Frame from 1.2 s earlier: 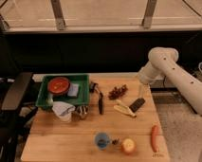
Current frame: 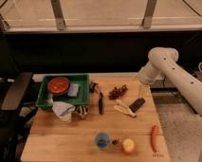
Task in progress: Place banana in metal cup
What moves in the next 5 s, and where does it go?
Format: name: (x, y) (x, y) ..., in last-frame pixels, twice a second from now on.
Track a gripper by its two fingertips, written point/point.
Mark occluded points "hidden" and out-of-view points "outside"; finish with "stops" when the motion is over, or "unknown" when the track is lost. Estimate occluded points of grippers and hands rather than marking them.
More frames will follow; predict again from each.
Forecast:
peeled banana: (125, 109) (125, 109) (125, 109) (125, 109) (125, 109) (125, 109) (125, 109) (125, 109) (125, 101) (115, 90) (104, 86)
robot's right gripper: (138, 98)/(132, 82) (138, 98)/(132, 82) (138, 98)/(132, 82) (135, 102)/(130, 86) (129, 107)/(126, 91) (125, 111)/(124, 95) (120, 112)/(120, 99) (119, 108)/(119, 103) (121, 102)/(121, 96) (116, 89)/(114, 83) (100, 83)/(98, 77)

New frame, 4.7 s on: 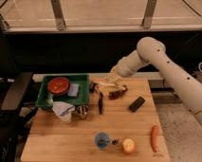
peeled banana: (109, 85) (100, 87) (98, 87) (86, 92) (72, 98) (68, 107) (68, 109) (72, 109) (76, 108) (80, 109) (82, 110)
light blue cloth: (63, 108) (63, 108) (63, 108) (63, 108) (63, 108) (63, 108) (63, 108) (65, 105) (68, 103) (69, 103) (70, 103)
robot's right gripper: (110, 85)/(108, 79) (100, 83)/(98, 77) (100, 84)/(97, 77) (86, 86)/(84, 79) (72, 94)/(70, 87) (67, 102)/(66, 95) (70, 103)/(70, 97) (74, 104)/(75, 98) (77, 105)/(79, 95) (79, 110)/(83, 92) (80, 109)/(83, 90)

